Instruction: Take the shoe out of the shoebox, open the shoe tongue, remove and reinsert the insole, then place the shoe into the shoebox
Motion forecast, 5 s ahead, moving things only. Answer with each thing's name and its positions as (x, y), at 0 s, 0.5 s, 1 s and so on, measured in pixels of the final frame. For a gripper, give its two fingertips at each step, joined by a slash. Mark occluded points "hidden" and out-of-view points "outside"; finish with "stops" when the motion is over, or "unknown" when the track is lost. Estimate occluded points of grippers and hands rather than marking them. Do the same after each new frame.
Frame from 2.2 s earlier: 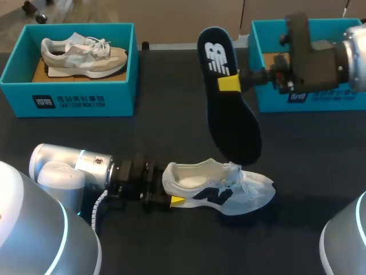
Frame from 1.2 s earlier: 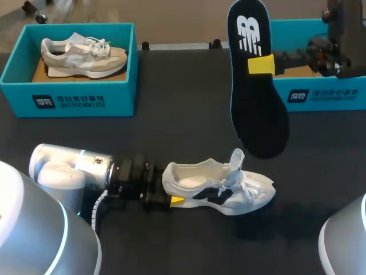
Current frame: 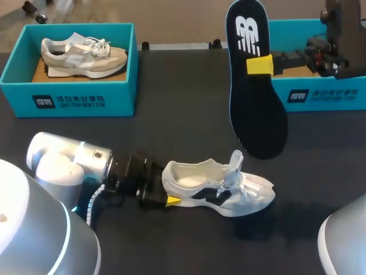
robot's left gripper: (183, 175)/(180, 200) (175, 171)/(171, 195) (170, 167)/(161, 191) (167, 165)/(159, 188) (165, 160)/(155, 184) (169, 160)/(161, 185) (168, 161)/(161, 187) (176, 145)/(169, 172) (195, 147)/(188, 175) (205, 155)/(201, 176) (205, 152)/(202, 172)

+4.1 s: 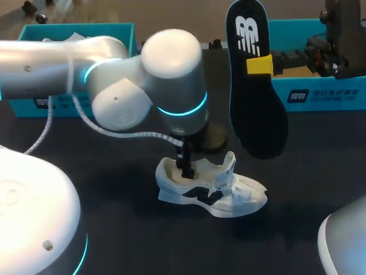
white sneaker with black logo: (212, 188) (212, 188) (212, 188) (211, 186) (211, 182) (198, 177) (187, 179) (181, 189) (182, 199) (188, 202) (193, 201)
robot's left gripper: (198, 148)/(192, 176) (206, 156)/(202, 177) (204, 152)/(201, 172) (205, 163)/(202, 175) (205, 166)/(204, 167) (196, 159)/(195, 160) (188, 159)/(187, 160) (186, 172)/(185, 172) (192, 184)/(190, 185) (200, 188)/(199, 188) (219, 179)/(204, 182)

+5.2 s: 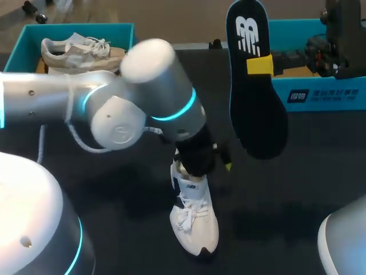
black and blue insole: (256, 81) (256, 81) (256, 81) (260, 75) (259, 63) (254, 54) (247, 59) (233, 70) (228, 76) (224, 80) (224, 81)
robot's left gripper: (227, 166)/(203, 173) (222, 118)/(197, 139) (206, 109)/(188, 133) (198, 86)/(189, 111) (182, 73)/(180, 99) (181, 72)/(180, 98) (182, 72)/(180, 98) (184, 68)/(185, 95) (192, 67)/(193, 95) (199, 68)/(200, 93) (212, 67)/(213, 91)
robot's right gripper: (248, 68)/(247, 68) (248, 68)/(247, 68) (248, 68)/(247, 68) (247, 68)/(247, 68) (252, 47)/(252, 47) (246, 32)/(246, 32) (238, 43)/(238, 43) (224, 50)/(224, 50) (216, 53)/(216, 53) (213, 59)/(213, 60) (213, 59)/(213, 60)

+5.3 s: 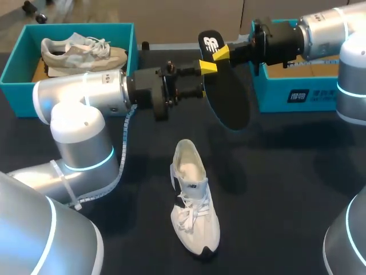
black and blue insole: (224, 81) (225, 81) (226, 79) (222, 79) (217, 79) (209, 80) (197, 81) (184, 82) (182, 74) (183, 69) (185, 71)
robot's left gripper: (216, 69)/(217, 85) (218, 71)/(218, 80) (223, 73)/(222, 79) (224, 74)/(224, 76) (224, 76)/(223, 78) (204, 76)/(204, 78) (194, 81)/(194, 83) (181, 80)/(181, 82) (181, 73)/(181, 75) (182, 70)/(182, 73) (188, 73)/(187, 74)
robot's right gripper: (213, 59)/(213, 60) (213, 59)/(214, 60) (214, 59)/(214, 60) (213, 59)/(214, 60) (215, 54)/(216, 63) (226, 43)/(229, 70) (232, 50)/(234, 77) (238, 53)/(240, 80) stops

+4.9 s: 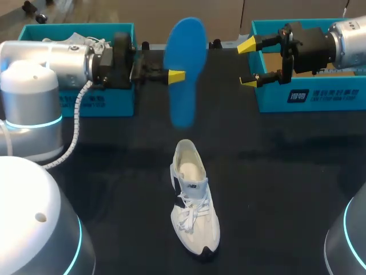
black and blue insole: (185, 70) (185, 76) (185, 81) (186, 86) (188, 90) stops
robot's left gripper: (185, 73)/(185, 75) (188, 67)/(188, 67) (186, 74)/(186, 73) (187, 78)/(187, 77) stops
robot's right gripper: (238, 53)/(240, 80) (238, 53)/(240, 80) (238, 53)/(240, 80) (238, 54)/(241, 81) (235, 46)/(248, 70) (216, 31)/(240, 51) (188, 34)/(222, 44) (169, 44)/(208, 45) (158, 50)/(199, 47) (174, 43)/(214, 46) (194, 47)/(230, 59)

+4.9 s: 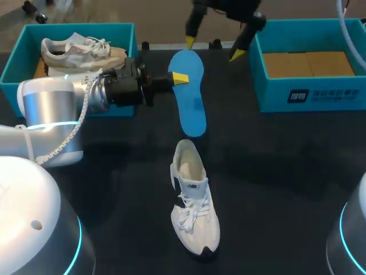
black and blue insole: (188, 92) (188, 92) (188, 92) (188, 92) (182, 79) (178, 67) (177, 61) (174, 61) (173, 67) (178, 74) (180, 78)
robot's left gripper: (188, 80)/(188, 79) (188, 80)/(188, 79) (188, 80)/(188, 79) (188, 80)/(188, 78) (183, 74)/(183, 73) (178, 65)/(178, 65) (179, 66)/(179, 67) (172, 70)/(172, 72) (174, 67)/(174, 70) (176, 70)/(176, 73) (183, 71)/(183, 72)
robot's right gripper: (191, 48)/(228, 58) (206, 49)/(235, 67) (218, 54)/(236, 78) (228, 59)/(233, 87) (228, 61)/(227, 89) stops

